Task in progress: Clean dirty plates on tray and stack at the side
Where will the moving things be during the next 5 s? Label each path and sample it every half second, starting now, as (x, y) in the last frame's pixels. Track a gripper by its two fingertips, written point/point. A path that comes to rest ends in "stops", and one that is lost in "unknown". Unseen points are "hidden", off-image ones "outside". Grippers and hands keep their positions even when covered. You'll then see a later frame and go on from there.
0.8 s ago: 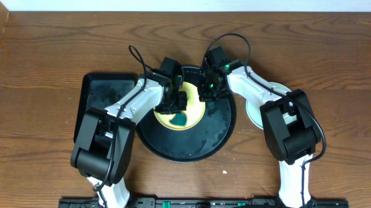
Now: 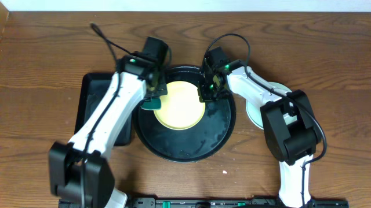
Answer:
yellow plate: (180, 105) (195, 94) (205, 80) (206, 79) (201, 89) (207, 93) (269, 82) (275, 105) stops
green sponge: (152, 102) (144, 99) (140, 98) (140, 98) (140, 98) (140, 98) (140, 98) (136, 100) (116, 106) (113, 109) (111, 112)
robot's left gripper: (150, 92)/(151, 92) (138, 88)/(139, 88) (137, 88)/(139, 88) (137, 88)/(139, 88) (137, 88)/(139, 88) (137, 88)/(139, 88) (137, 88)/(139, 88) (137, 88)/(139, 88) (108, 94)/(109, 93) (102, 111)/(112, 108) (83, 93)/(106, 85)
robot's right gripper: (202, 100)/(202, 100) (223, 83)/(223, 83) (220, 77)/(220, 77) (221, 74)/(221, 74) (222, 88)/(222, 88) (229, 81)/(229, 81) (307, 92)/(307, 92) (297, 109)/(306, 113) (269, 82)/(289, 86) (257, 84)/(279, 87) (256, 69)/(285, 68)

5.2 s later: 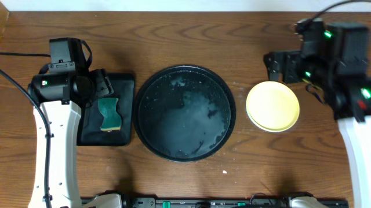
robot's left gripper: (83, 93)/(106, 85) (83, 93)/(106, 85) (84, 93)/(107, 85) (84, 93)/(107, 85) (84, 93)/(107, 85) (84, 93)/(107, 85) (87, 83)/(111, 78) (100, 117)/(124, 116) (98, 119)/(122, 118) stops
robot's right gripper: (265, 58)/(300, 55) (287, 108)/(328, 103) (279, 94)/(319, 86) (263, 120)/(295, 113) stops

